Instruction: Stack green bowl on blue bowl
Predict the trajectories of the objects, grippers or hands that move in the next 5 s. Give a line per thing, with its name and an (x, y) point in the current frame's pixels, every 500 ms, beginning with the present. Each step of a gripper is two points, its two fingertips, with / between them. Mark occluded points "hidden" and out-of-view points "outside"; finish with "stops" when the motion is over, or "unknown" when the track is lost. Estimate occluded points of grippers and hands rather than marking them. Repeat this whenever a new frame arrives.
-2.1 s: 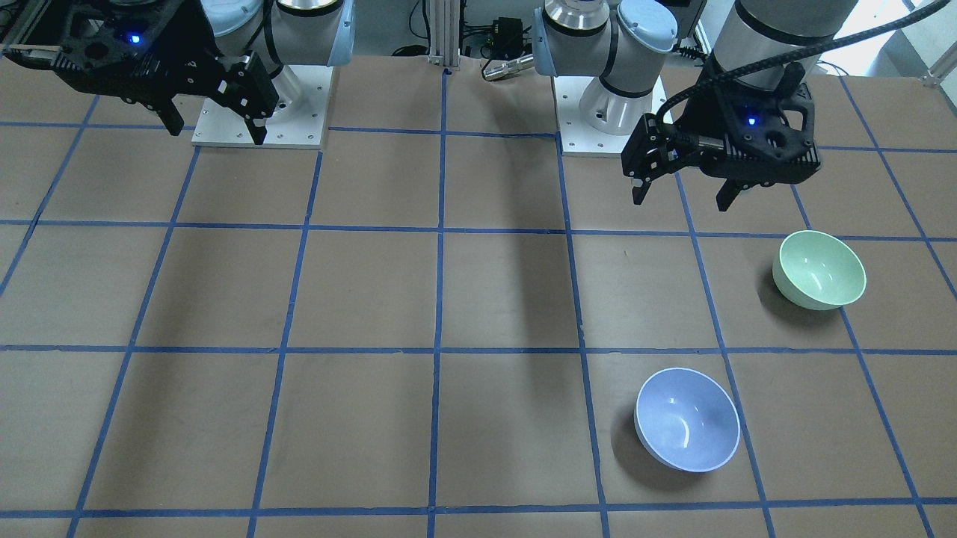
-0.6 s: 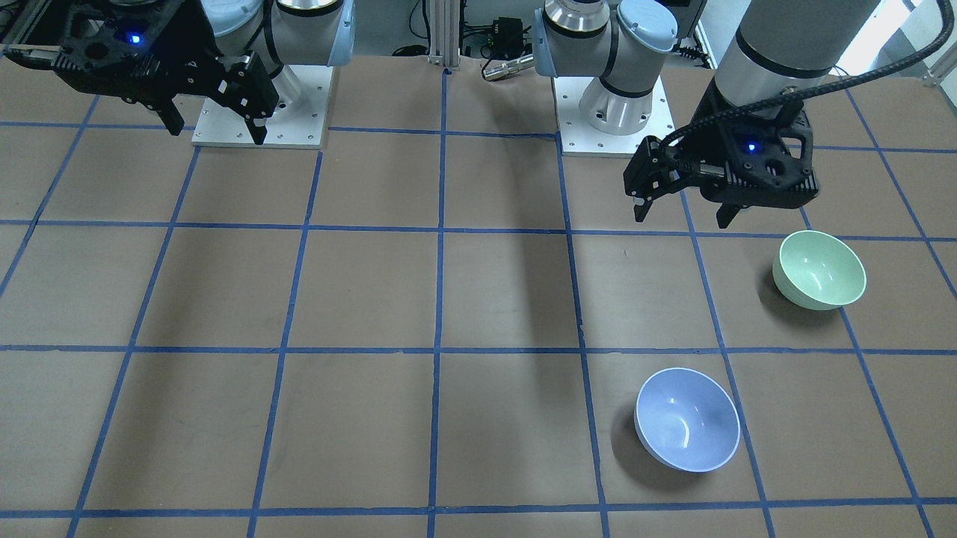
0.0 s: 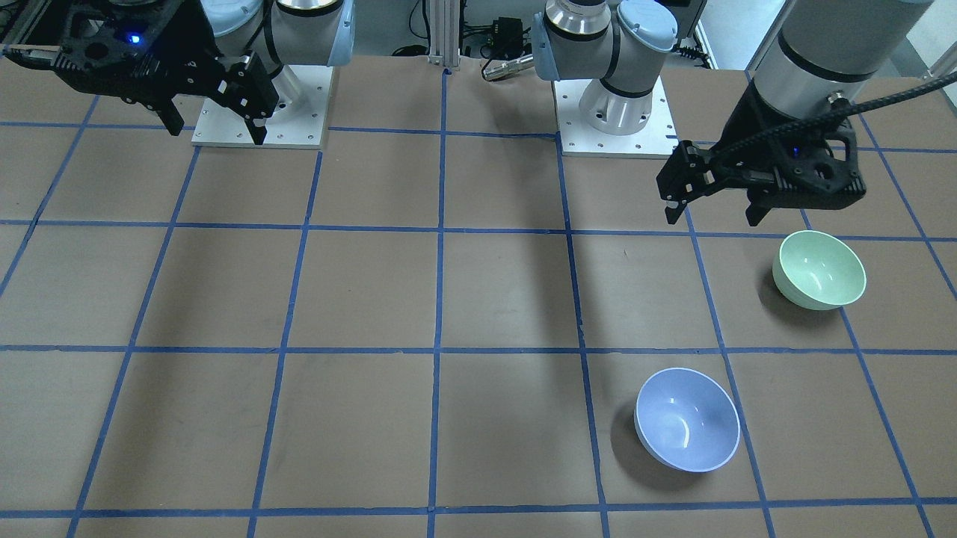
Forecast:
robot's left gripper: (745, 221)/(671, 219) (826, 225)/(755, 223) (902, 236)/(840, 229) (906, 249)/(854, 240) (895, 265)/(849, 256) (878, 273)/(837, 265) (865, 282)/(831, 276) (861, 284)/(826, 279) (859, 284)/(822, 278) (852, 285)/(816, 278) (839, 286)/(816, 282)

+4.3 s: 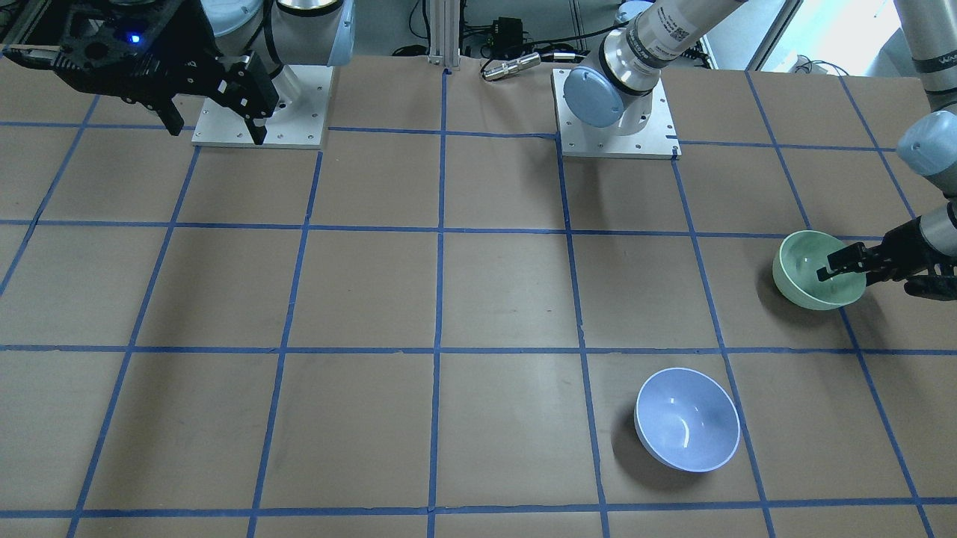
green bowl: (819, 271) (816, 270) (813, 270) (809, 269) (808, 266) (812, 263) (819, 260) (777, 300) (746, 344) (718, 390) (705, 408)
robot's left gripper: (856, 284)/(819, 277) (846, 286)/(815, 280) (829, 285)/(818, 283) (823, 282)/(818, 281) (820, 277)/(817, 276) (822, 277)/(819, 275) (836, 276)/(832, 275) (792, 315)/(788, 313) (765, 368)/(760, 368) (740, 411)/(735, 410) (728, 415)/(723, 415)

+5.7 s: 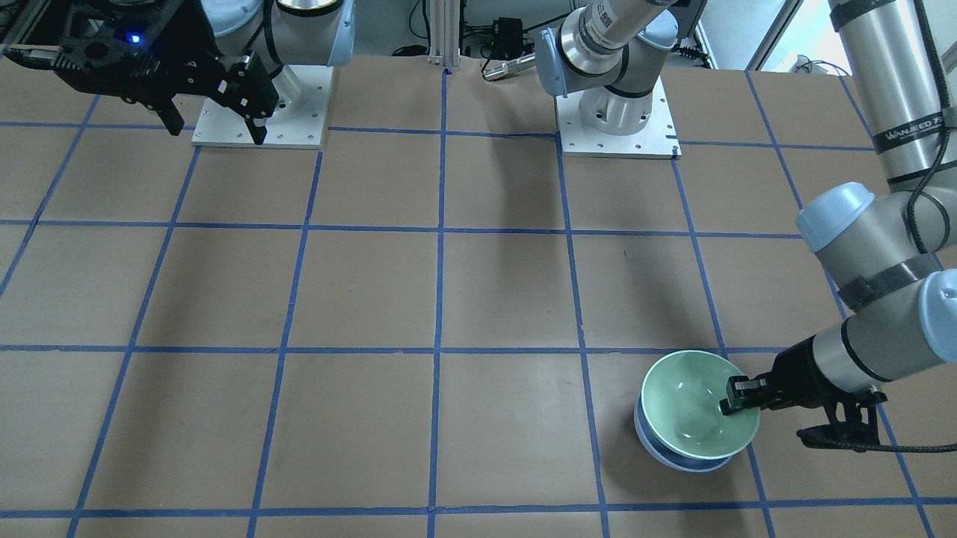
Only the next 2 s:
robot's left gripper: (729, 409)/(722, 409) (759, 400)/(722, 399) (767, 351)/(706, 346) (702, 287)/(628, 276) (687, 217)/(610, 206)

